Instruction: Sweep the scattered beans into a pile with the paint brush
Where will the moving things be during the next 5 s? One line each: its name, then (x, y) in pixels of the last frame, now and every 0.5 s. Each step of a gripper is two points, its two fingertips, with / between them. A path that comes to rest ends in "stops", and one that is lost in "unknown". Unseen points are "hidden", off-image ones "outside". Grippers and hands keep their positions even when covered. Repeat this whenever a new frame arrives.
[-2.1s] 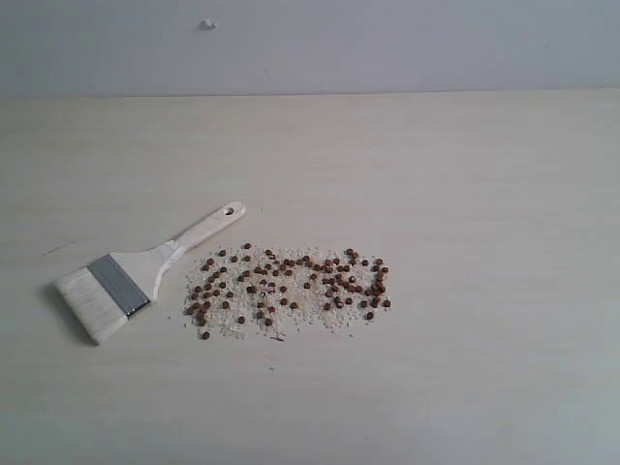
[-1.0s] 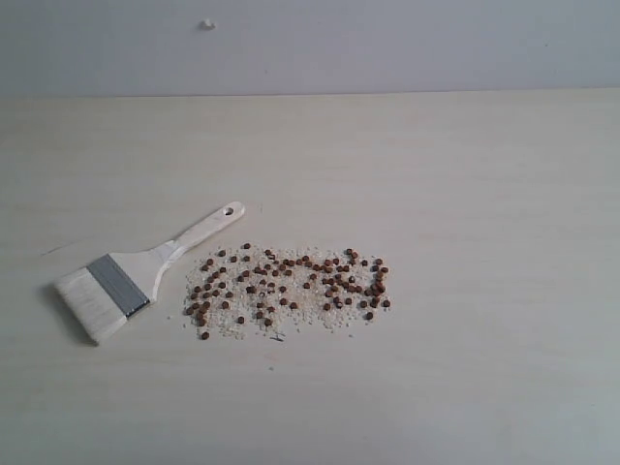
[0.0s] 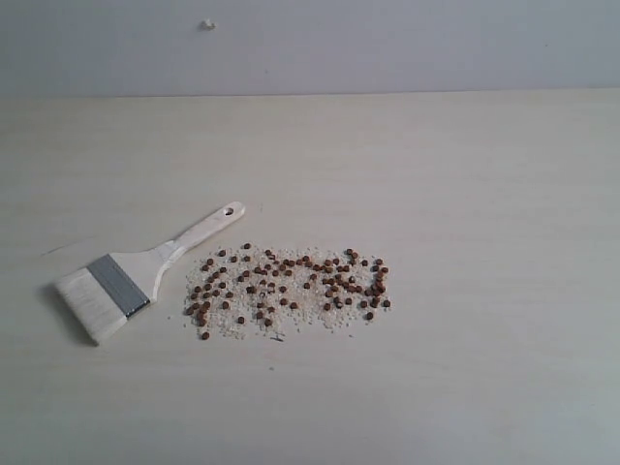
robot's left gripper: outside (86, 230)/(86, 230) (124, 251)/(137, 272) (99, 231)/(124, 271) (132, 191)/(156, 230) (141, 184)/(170, 220) (140, 198)/(168, 230) (155, 230)/(182, 256) (155, 224)/(181, 249) (158, 218)/(185, 243) (155, 225)/(181, 251)

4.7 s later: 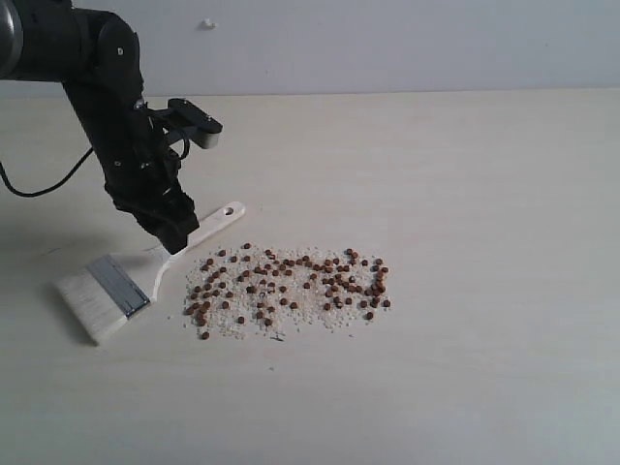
robot's left gripper: (155, 225)/(181, 251) (156, 237)/(182, 263) (160, 246)/(185, 271) (161, 244)/(186, 269) (162, 243)/(187, 268) (159, 247)/(185, 272) (159, 246)/(185, 271) (157, 243)/(183, 269) (151, 250)/(176, 276) (155, 243)/(181, 269) (155, 243)/(181, 269)

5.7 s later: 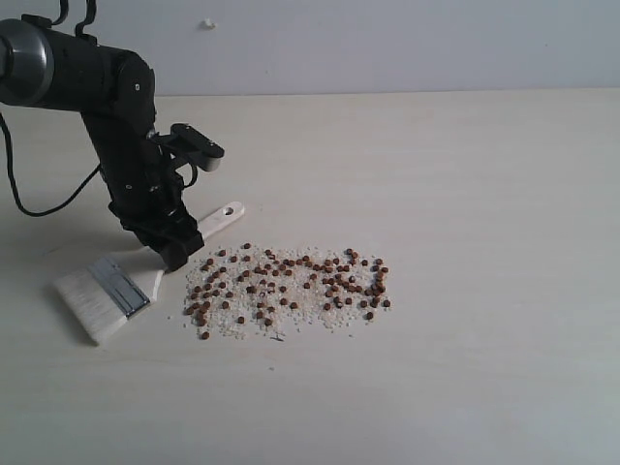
white paint brush: (136, 273) (136, 273) (136, 273) (136, 273) (133, 274) (125, 270) (114, 259) (130, 257) (138, 257) (129, 241) (122, 207)
robot's left gripper: (155, 243)/(181, 268) (156, 244)/(183, 268) (155, 244)/(182, 269) (153, 250)/(179, 275) (157, 253)/(176, 271) (141, 252)/(160, 271) (134, 229)/(153, 250) (152, 228)/(172, 247) (162, 228)/(182, 246) (150, 199)/(171, 219) (136, 176)/(156, 197)

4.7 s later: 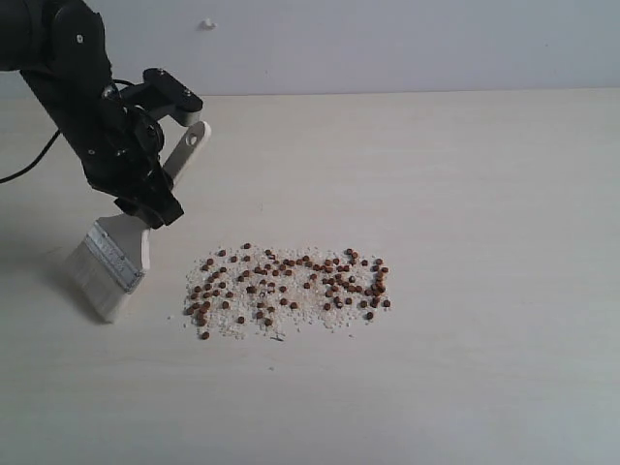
white paint brush: (126, 235) (121, 193) (145, 186) (198, 205) (223, 203) (220, 228) (222, 240) (219, 232) (220, 225) (226, 211) (229, 194)
robot's left gripper: (143, 204)/(163, 225) (130, 158)/(151, 181) (142, 156)/(157, 181) (213, 197)/(211, 228) (245, 180)/(236, 219) (239, 203)/(225, 246) (248, 216)/(234, 256) (239, 208)/(226, 247) (239, 207)/(227, 246) (245, 193)/(237, 230) (245, 172)/(244, 205)
robot's right gripper: outside outside outside outside outside outside outside outside (421, 129)/(421, 129) (357, 144)/(360, 141) (316, 113)/(343, 101)

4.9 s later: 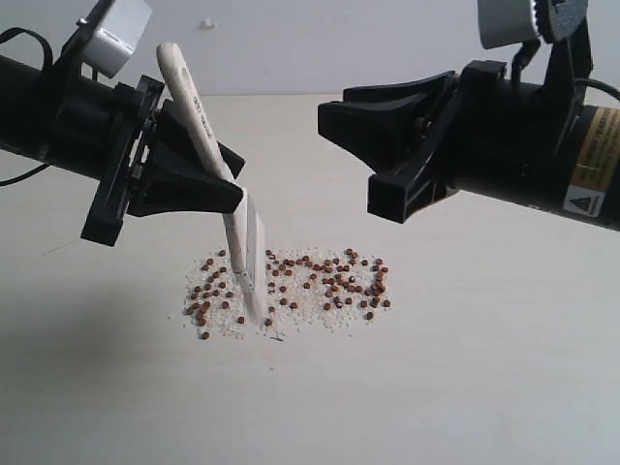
white paint brush: (229, 197) (230, 184) (232, 172) (232, 165) stops
robot's left gripper: (245, 175)/(243, 209) (246, 166)/(247, 197) (245, 152)/(250, 179) (244, 147)/(250, 173) (244, 146)/(251, 172) (244, 145)/(251, 170) stops
robot's right gripper: (316, 116)/(341, 101) (292, 83)/(323, 77) (240, 76)/(283, 67) (285, 87)/(316, 82) (197, 131)/(256, 99) (166, 86)/(231, 55) (184, 98)/(247, 68) (187, 102)/(248, 73) (177, 70)/(242, 46) (166, 69)/(231, 50) (201, 68)/(230, 60)

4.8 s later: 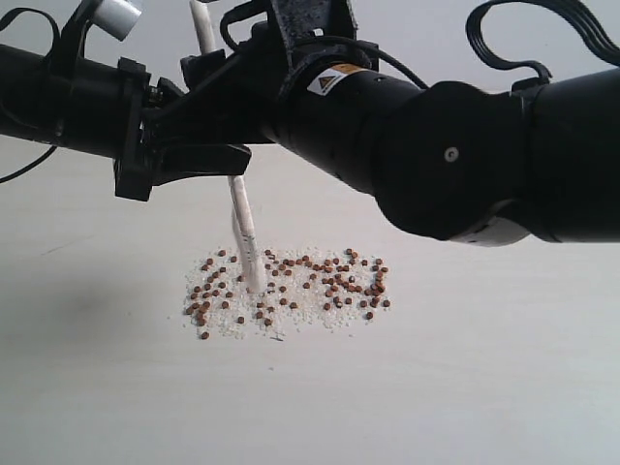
white paint brush: (233, 161) (239, 170) (378, 121) (512, 187) (556, 225) (512, 228) (479, 228) (444, 233) (400, 234) (362, 231) (353, 234)
brown beans and white grains: (286, 290) (286, 290) (286, 290) (286, 290) (286, 290) (286, 290) (286, 290) (286, 290) (282, 290) (271, 291) (266, 292)
robot's left gripper: (244, 144)/(252, 169) (246, 137)/(254, 159) (257, 149)/(256, 196) (248, 170)/(248, 171) (190, 175)/(190, 176) outside outside stops
robot's right gripper: (185, 72)/(242, 56) (210, 63)/(224, 59) (353, 4)/(368, 1) outside (555, 106)/(572, 104) (524, 132)/(538, 131) (463, 119)/(477, 118) (443, 148)/(456, 148) (407, 147)/(418, 148) (369, 143)/(380, 144) (360, 147)/(371, 148)

